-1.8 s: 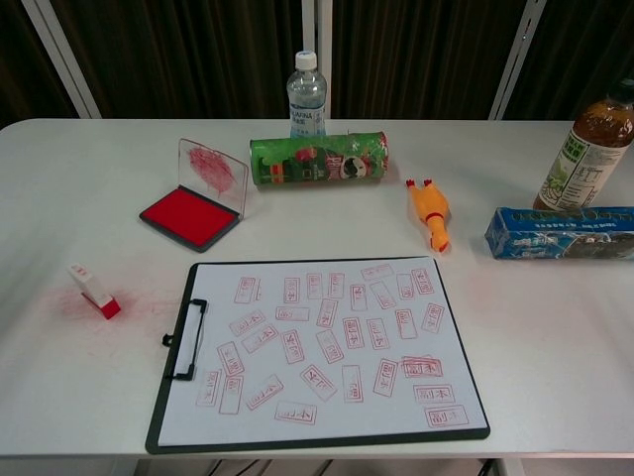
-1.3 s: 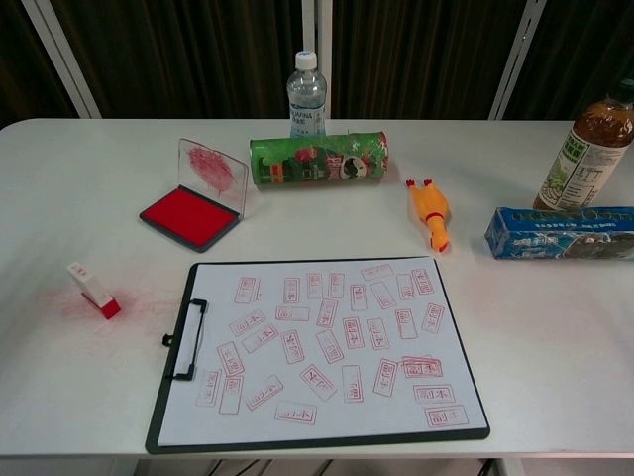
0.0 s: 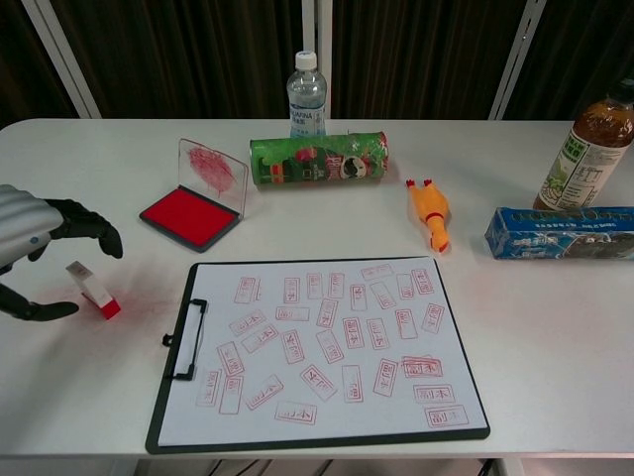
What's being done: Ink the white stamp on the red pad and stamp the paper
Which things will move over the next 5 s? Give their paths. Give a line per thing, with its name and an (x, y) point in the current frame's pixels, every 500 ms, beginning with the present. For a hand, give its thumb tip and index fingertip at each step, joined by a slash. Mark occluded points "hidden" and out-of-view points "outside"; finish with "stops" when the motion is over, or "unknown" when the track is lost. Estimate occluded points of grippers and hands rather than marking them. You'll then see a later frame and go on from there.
white stamp with red base: (94, 291) (94, 291) (94, 290) (95, 289) (95, 284) (101, 260) (131, 209) (164, 192) (175, 198) (175, 200) (176, 194)
left robot hand: (76, 307)/(119, 255) (80, 292)/(104, 262) (88, 293)/(108, 268) (87, 292)/(102, 273) (89, 285)/(100, 269) (97, 262)/(107, 244) (127, 210)/(137, 193) (163, 190)/(172, 174) (177, 197)/(184, 181) (176, 201)/(184, 184) (176, 194)/(183, 178)

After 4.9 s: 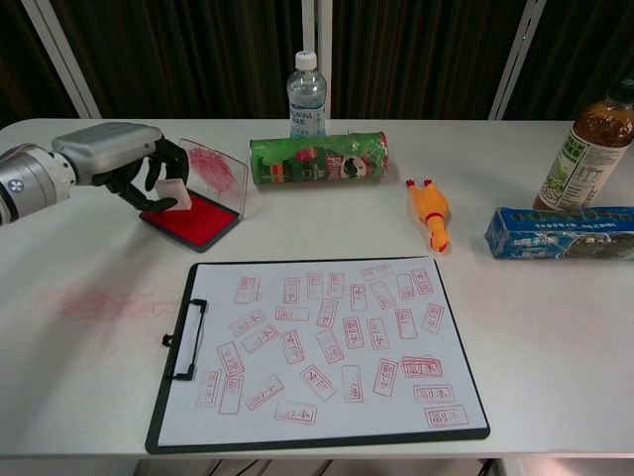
white stamp with red base: (174, 200) (204, 207) (249, 240) (231, 259) (219, 259) (218, 261) (218, 263) (212, 243) (149, 211) (59, 232) (49, 275)
left robot hand: (175, 201)/(182, 184) (204, 207)/(212, 190) (248, 241)/(260, 221) (230, 261)/(241, 242) (219, 261)/(229, 243) (218, 263)/(228, 245) (219, 268)/(229, 248) (212, 250)/(224, 228) (150, 218)/(161, 194) (59, 239)/(69, 216) (49, 282)/(58, 259)

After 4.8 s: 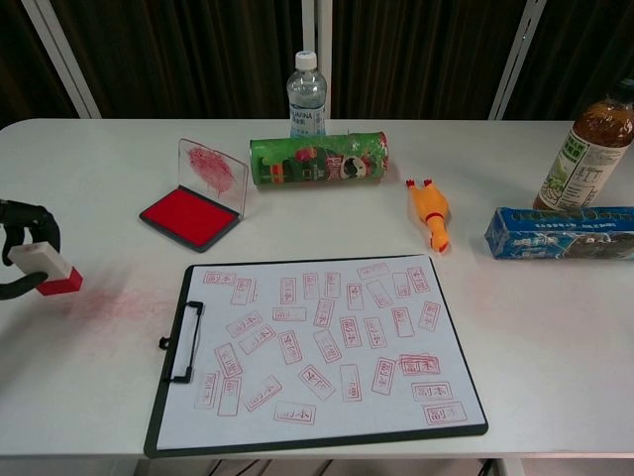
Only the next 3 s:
white stamp with red base: (46, 269) (54, 285) (53, 299) (46, 302) (52, 291) (61, 277) (67, 268)
left robot hand: (46, 276)/(54, 253) (54, 292)/(63, 269) (56, 312)/(71, 280) (54, 321)/(78, 273) (58, 303)/(84, 250) (63, 288)/(89, 236) (61, 285)/(88, 234)

